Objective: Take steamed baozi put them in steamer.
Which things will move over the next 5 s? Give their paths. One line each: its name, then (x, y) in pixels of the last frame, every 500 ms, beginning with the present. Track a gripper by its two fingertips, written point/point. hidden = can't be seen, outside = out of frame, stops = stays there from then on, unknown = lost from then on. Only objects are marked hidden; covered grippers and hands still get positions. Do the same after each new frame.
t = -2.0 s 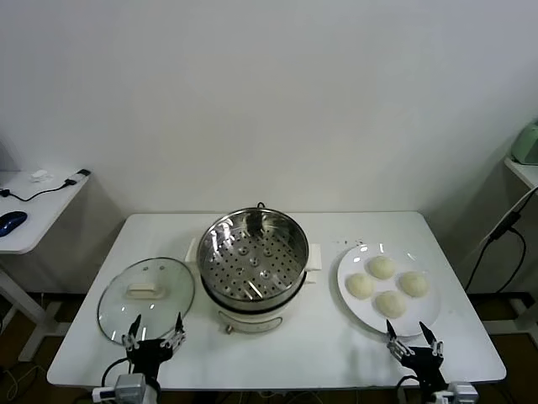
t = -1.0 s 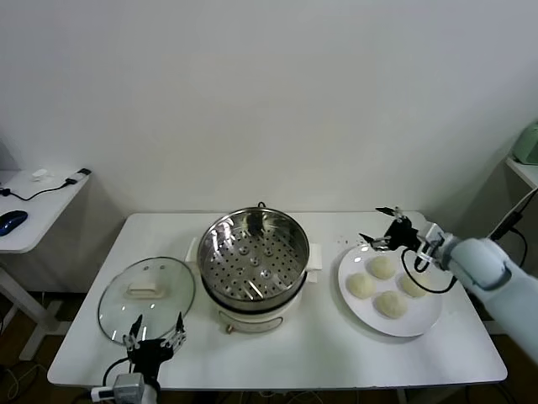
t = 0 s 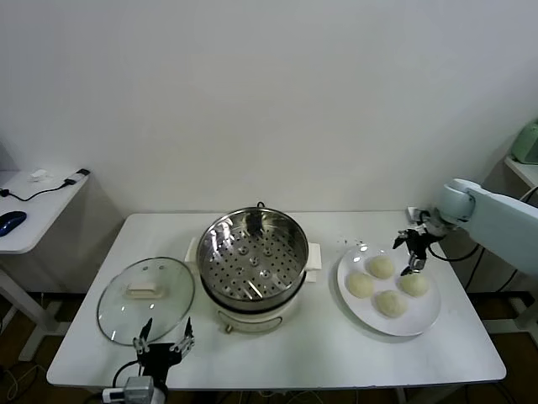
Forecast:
white baozi: (382, 267) (381, 266) (380, 266) (369, 231) (304, 223) (273, 230) (258, 237) stops
robot's left gripper: (150, 320)/(187, 319) (153, 325)/(190, 323) (154, 326)/(191, 324) (159, 324)/(196, 323) (163, 324)/(200, 324) (162, 328)/(199, 328) (161, 327)/(198, 327) (162, 327)/(198, 327) (158, 323)/(195, 323) (155, 325)/(192, 325) (158, 328)/(195, 327)
robot's right gripper: (394, 251)/(400, 277) (386, 254)/(390, 279) (383, 257)/(386, 276) (365, 212)/(373, 232) (281, 213)/(302, 230) (255, 230)/(278, 239) (248, 231)/(271, 239) (247, 223)/(276, 234) (329, 208)/(353, 230) (368, 254)/(379, 283) (366, 270)/(372, 298)

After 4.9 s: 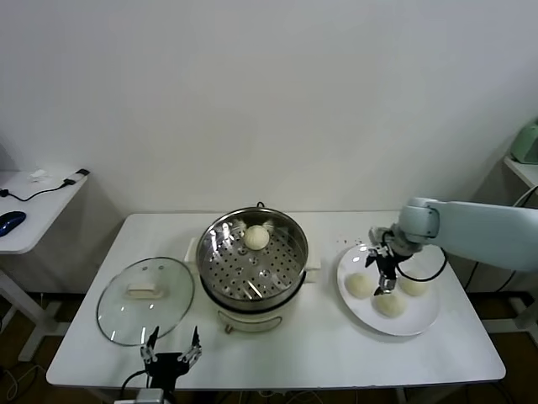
white baozi: (360, 285) (359, 284) (358, 266) (330, 226) (254, 229) (231, 249) (224, 255) stops
robot's left gripper: (157, 328)/(194, 327) (157, 328)/(194, 327) (159, 327)/(196, 327) (162, 321)/(199, 321) (160, 318)/(198, 318) (160, 318)/(198, 317) (162, 318)/(199, 318) (161, 317)/(199, 316) (158, 319)/(196, 318) (157, 322)/(195, 321) (156, 323)/(194, 322)
robot's right gripper: (369, 269)/(375, 297) (362, 271)/(365, 294) (366, 261)/(369, 279) (319, 204)/(322, 225) (249, 227)/(251, 248) (231, 242)/(232, 262) (230, 237)/(232, 267) (297, 208)/(303, 238) (384, 251)/(394, 282) (396, 285)/(404, 316) (392, 288)/(398, 318)

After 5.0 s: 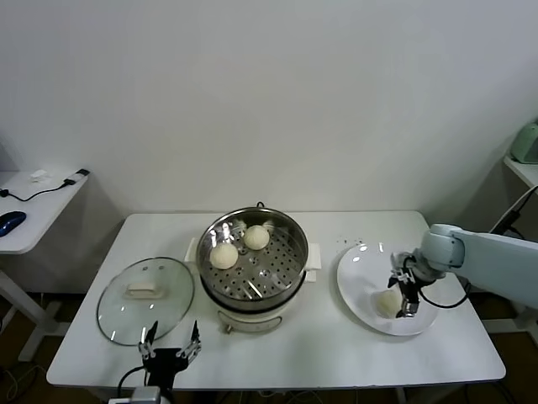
white baozi: (391, 304) (381, 291) (342, 238) (284, 234) (257, 275) (249, 285) stops
robot's right gripper: (392, 288)/(398, 318) (388, 286)/(394, 309) (352, 219)/(365, 241) (265, 236)/(290, 249) (242, 277)/(269, 282) (231, 283)/(264, 287) (253, 247)/(287, 258) (373, 216)/(397, 241) (419, 254)/(434, 282) (414, 268)/(425, 295) (412, 272)/(420, 292)

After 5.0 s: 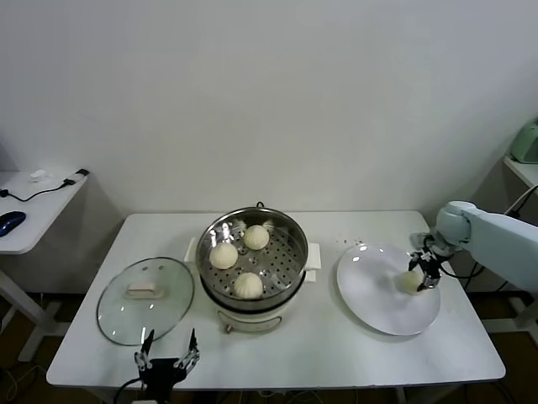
white baozi: (412, 282) (366, 268) (319, 254) (282, 245) (282, 258) stops
robot's left gripper: (153, 331)/(192, 330) (154, 329)/(194, 328) (158, 324)/(198, 324) (157, 326)/(196, 325) (159, 326)/(197, 325) (158, 326)/(197, 325) (153, 316)/(193, 315) (150, 299)/(190, 302) (146, 296)/(186, 300) (127, 289)/(165, 297) (130, 292)/(149, 306)
robot's right gripper: (412, 272)/(420, 292) (400, 247)/(407, 266) (321, 207)/(326, 229) (282, 236)/(287, 257) (283, 248)/(288, 269) (271, 231)/(276, 260) (284, 149)/(271, 177) (362, 154)/(335, 170) (409, 224)/(378, 229) (413, 290)/(381, 289) (411, 308)/(378, 304)

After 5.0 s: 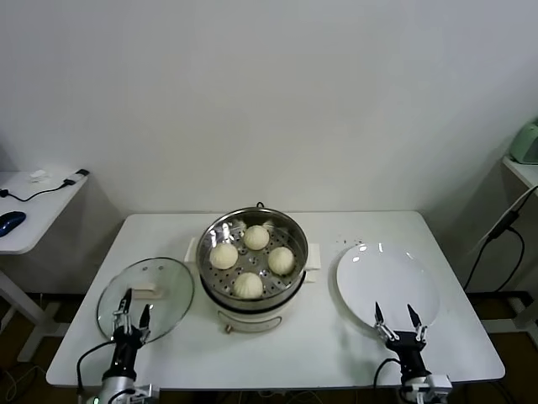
glass lid with white handle: (145, 300) (145, 300) (145, 300) (145, 301) (146, 297) (161, 276) (175, 256) (200, 244) (240, 247) (253, 251) (251, 254)
robot's left gripper: (130, 292)/(149, 306) (130, 280)/(141, 297) (130, 272)/(138, 290) (133, 281)/(137, 288) (130, 283)/(131, 284) (98, 269)/(100, 271) (114, 228)/(116, 230) (187, 218)/(189, 220) (233, 219)/(234, 221) (243, 223)/(244, 225) (243, 226)/(243, 228)
robot's right gripper: (411, 308)/(378, 304) (413, 314)/(380, 310) (411, 317)/(378, 313) (411, 317)/(378, 313) (412, 312)/(379, 309) (414, 308)/(380, 305) (414, 305)/(380, 303) (417, 308)/(383, 306) (421, 312)/(387, 308) (428, 311)/(393, 307) (429, 312)/(394, 308)

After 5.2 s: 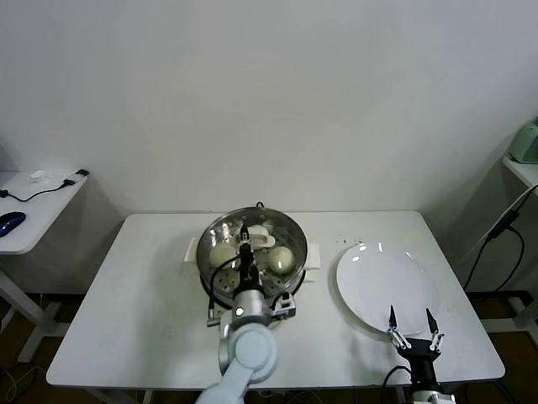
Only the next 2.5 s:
robot's left gripper: (242, 227)/(243, 229) (245, 228)/(246, 237) (235, 222)/(244, 244) (188, 222)/(218, 242) (127, 262)/(165, 266) (124, 288)/(160, 290)
robot's right gripper: (430, 312)/(394, 308) (427, 311)/(392, 307) (421, 312)/(386, 307) (422, 308)/(386, 305) (420, 309)/(385, 306) (417, 311)/(383, 308)

